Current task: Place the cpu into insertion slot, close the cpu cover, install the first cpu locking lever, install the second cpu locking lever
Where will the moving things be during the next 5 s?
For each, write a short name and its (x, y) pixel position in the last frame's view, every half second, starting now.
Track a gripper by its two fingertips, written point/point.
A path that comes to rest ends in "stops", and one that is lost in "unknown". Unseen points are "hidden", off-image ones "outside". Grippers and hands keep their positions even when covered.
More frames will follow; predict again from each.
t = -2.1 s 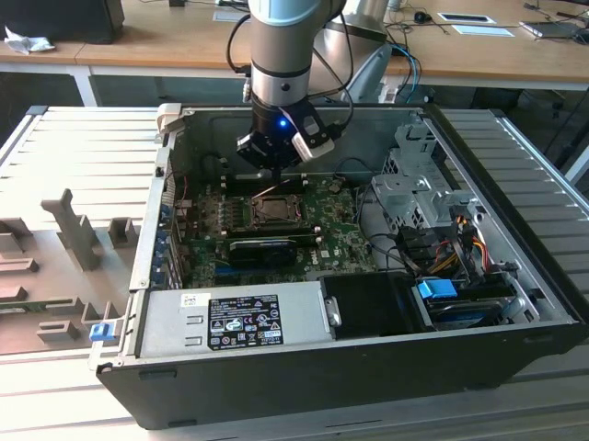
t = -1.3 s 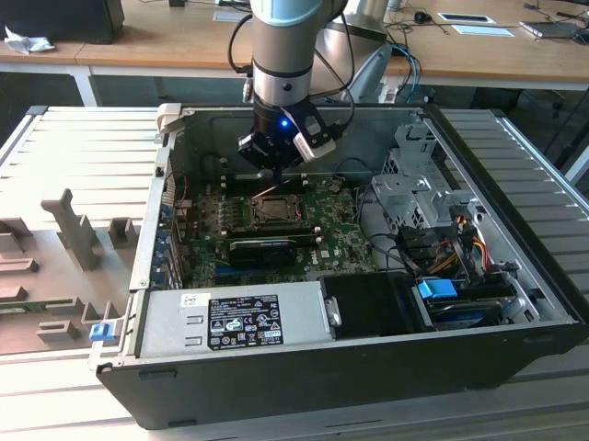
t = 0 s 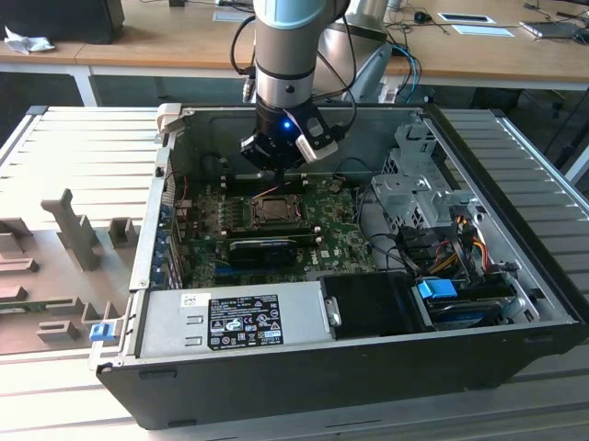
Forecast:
gripper: (280, 190)/(280, 190) (282, 191)/(282, 191) (283, 194)/(282, 194) stops

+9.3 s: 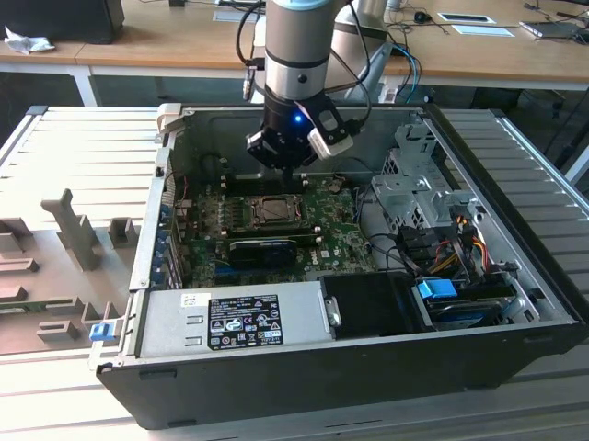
gripper: (289, 190)/(288, 190) (290, 200)/(289, 200) (291, 208)/(290, 208) (291, 216)/(291, 216) (290, 220)/(290, 220) (281, 223)/(281, 223) (277, 225)/(276, 225) stops

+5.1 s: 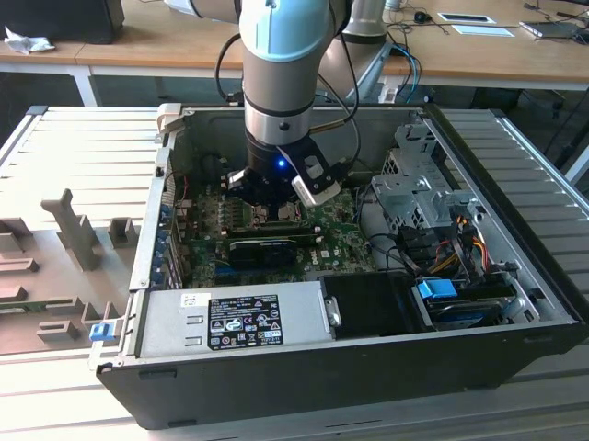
gripper: (276, 226)/(276, 226) (276, 226)/(276, 226) (277, 226)/(276, 226) (276, 227)/(275, 227) (275, 227)/(275, 227) (275, 227)/(275, 227) (275, 227)/(275, 227) (272, 227)/(271, 227) (265, 228)/(264, 228) (263, 234)/(262, 234) (259, 233)/(259, 233)

